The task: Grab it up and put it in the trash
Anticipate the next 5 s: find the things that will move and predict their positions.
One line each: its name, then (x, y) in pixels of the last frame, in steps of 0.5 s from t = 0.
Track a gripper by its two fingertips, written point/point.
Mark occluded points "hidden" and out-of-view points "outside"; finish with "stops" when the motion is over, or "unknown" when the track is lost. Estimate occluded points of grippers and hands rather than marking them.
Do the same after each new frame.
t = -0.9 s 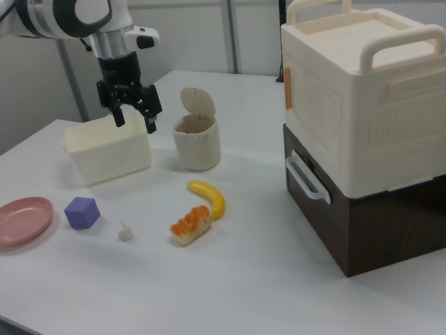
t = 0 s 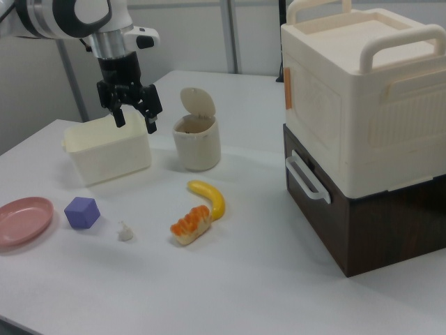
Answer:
crumpled white paper: (125, 232) (125, 232) (125, 232) (125, 232) (125, 231) (125, 231) (124, 230) (141, 198) (166, 154) (190, 110) hidden
gripper: (153, 132)/(125, 127) (153, 132)/(124, 127) (143, 144)/(114, 139) (132, 177)/(104, 173) (135, 204)/(108, 200) (133, 224)/(109, 221) (135, 234)/(122, 234) (148, 197)/(143, 197) (185, 127)/(181, 127) (196, 106)/(192, 106) (201, 105)/(181, 103)

